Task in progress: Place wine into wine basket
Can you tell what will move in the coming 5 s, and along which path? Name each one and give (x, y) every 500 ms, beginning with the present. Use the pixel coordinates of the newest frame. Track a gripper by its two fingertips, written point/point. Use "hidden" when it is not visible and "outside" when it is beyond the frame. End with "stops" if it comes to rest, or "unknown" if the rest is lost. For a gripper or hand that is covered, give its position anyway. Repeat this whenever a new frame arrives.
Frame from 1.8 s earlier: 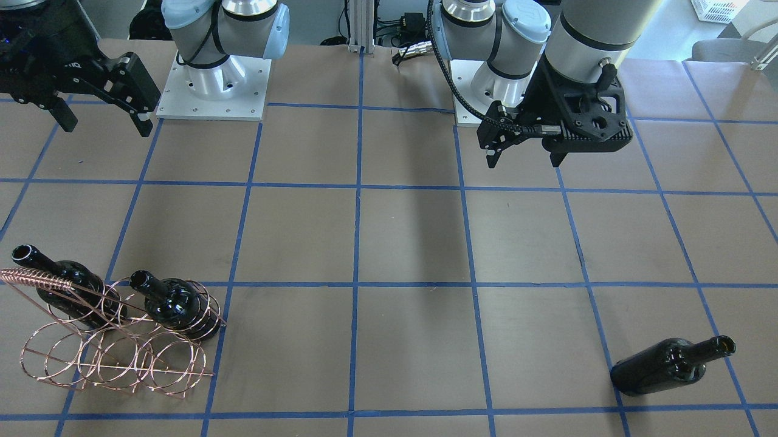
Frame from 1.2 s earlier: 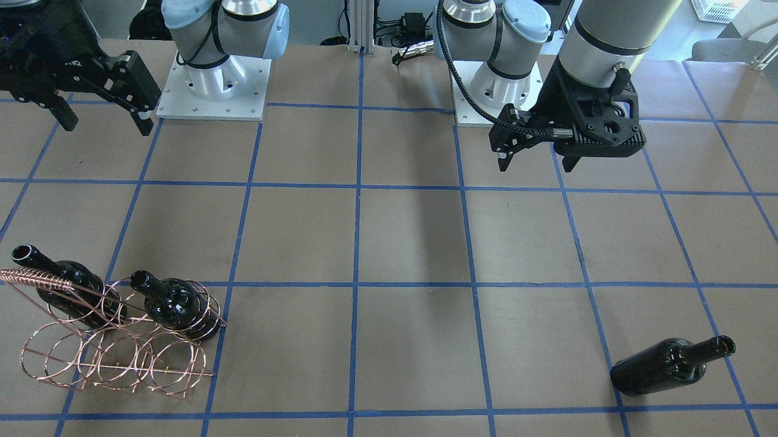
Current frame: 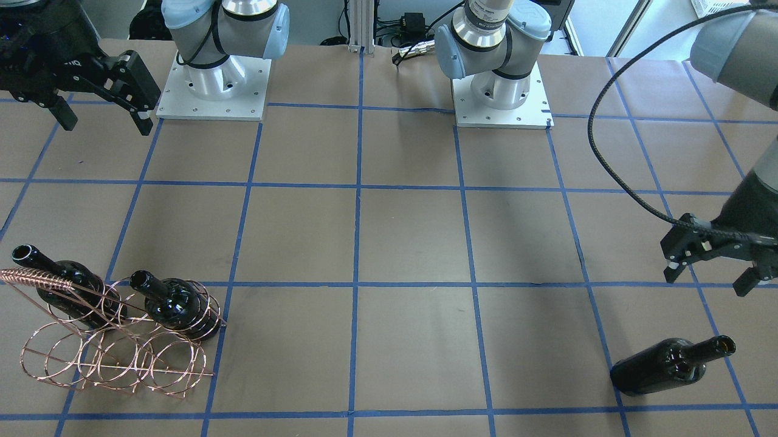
dark wine bottle: (666, 365) (666, 365) (666, 365) (666, 365) (666, 365) (666, 365) (666, 365) (644, 354) (619, 342) (559, 314) (482, 278)
robot's left gripper: (732, 289)/(667, 277) (735, 325)/(682, 314) (750, 346)/(693, 338) (742, 357)/(689, 350) (731, 360)/(688, 355) (726, 363)/(687, 357) (717, 366)/(694, 362) (716, 366)/(696, 363) (691, 354)/(670, 350) (555, 283)/(534, 282) (416, 220)/(397, 221)

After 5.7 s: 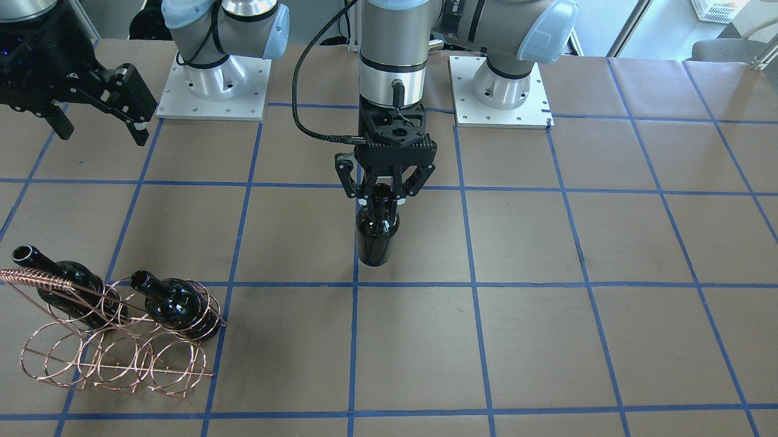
robot's left gripper: (390, 218)/(372, 218) (388, 231)/(371, 232) (388, 228)/(371, 229) (389, 226)/(369, 227) (402, 219)/(354, 223) (442, 221)/(386, 225) (535, 200)/(475, 199) (567, 172)/(508, 169) (559, 167)/(503, 164) stops
robot's right gripper: (149, 146)/(81, 140) (151, 150)/(84, 144) (154, 151)/(87, 146) (151, 151)/(84, 146) (152, 150)/(84, 146) (155, 153)/(87, 150) (217, 171)/(151, 168) (309, 197)/(247, 194) (377, 196)/(320, 193) (401, 201)/(349, 200) (398, 205)/(352, 203)

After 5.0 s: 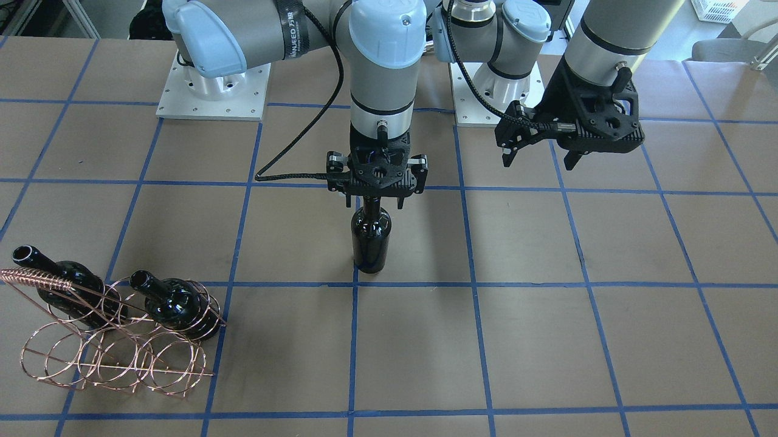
dark wine bottle: (371, 235) (371, 235) (372, 235) (347, 224) (269, 193) (187, 178) (113, 170) (111, 202) (103, 233) (92, 257) (89, 272)
robot's right gripper: (398, 205)/(352, 203) (391, 205)/(359, 204) (387, 204)/(369, 204) (366, 195)/(347, 195) (268, 145)/(245, 144) (164, 120)/(137, 118) (103, 117)/(75, 116) (93, 150)/(66, 154) (83, 184)/(57, 188) (65, 211)/(38, 215) (61, 232)/(34, 236)

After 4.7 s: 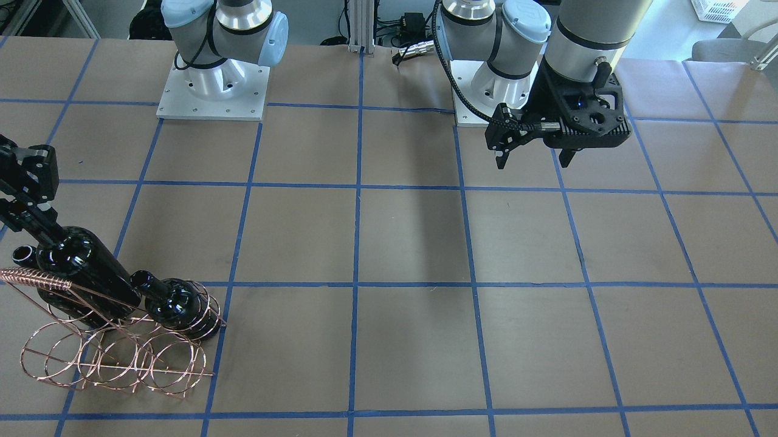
dark wine bottle: (88, 267) (90, 276) (94, 281) (99, 286) (105, 290) (110, 293) (114, 293) stops
robot's right gripper: (61, 222)/(34, 226) (63, 235)/(37, 240) (69, 243)/(43, 248) (74, 255)/(49, 260) (81, 266)/(57, 271) (87, 268)/(64, 272) (97, 265)/(74, 269) (97, 262)/(68, 267) (100, 222)/(30, 233) (103, 124)/(33, 122) (152, 92)/(85, 87)

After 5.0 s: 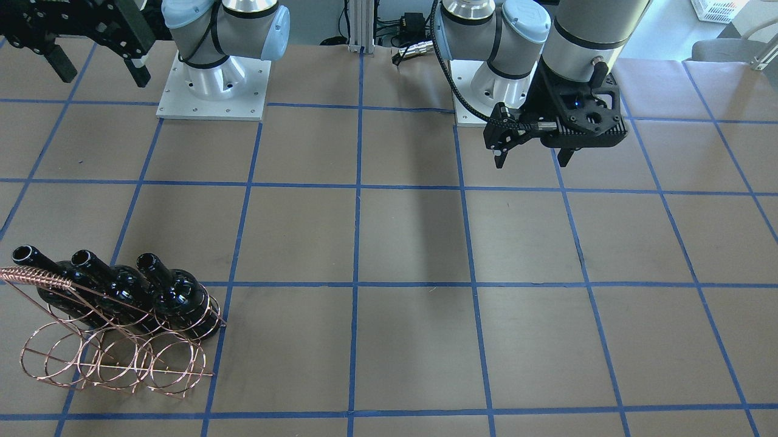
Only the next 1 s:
robot's right gripper: (150, 91)/(83, 87) (207, 105)/(144, 103) (216, 107)/(154, 105)

